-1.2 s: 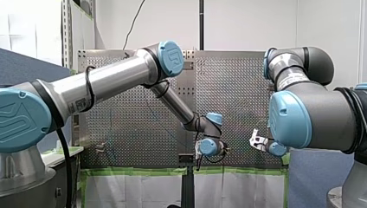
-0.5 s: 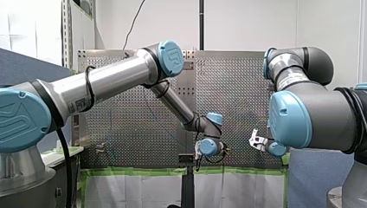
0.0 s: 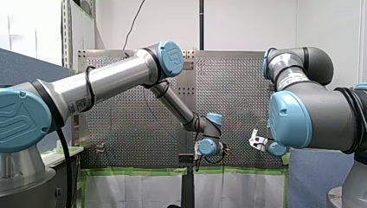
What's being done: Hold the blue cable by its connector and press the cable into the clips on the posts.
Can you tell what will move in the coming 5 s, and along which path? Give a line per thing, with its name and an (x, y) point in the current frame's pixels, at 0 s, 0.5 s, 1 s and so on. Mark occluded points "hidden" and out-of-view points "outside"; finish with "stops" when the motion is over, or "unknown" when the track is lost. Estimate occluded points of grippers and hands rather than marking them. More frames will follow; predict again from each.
robot's left gripper: (224, 149) (220, 146) (218, 133) (214, 121) (209, 108) (200, 99) (195, 94) (190, 93) (181, 107) (169, 115) (161, 121)
robot's right gripper: (261, 143) (260, 143) (260, 143) (259, 143) (258, 143) (257, 143) (256, 142) (255, 142) (254, 142) (253, 142) (254, 137)

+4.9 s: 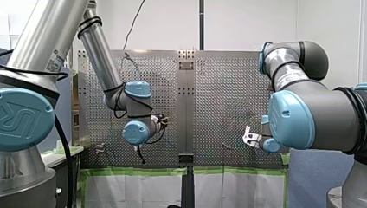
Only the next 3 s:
robot's left gripper: (163, 120) (156, 134) (154, 140) stops
robot's right gripper: (253, 139) (252, 131) (255, 126) stops

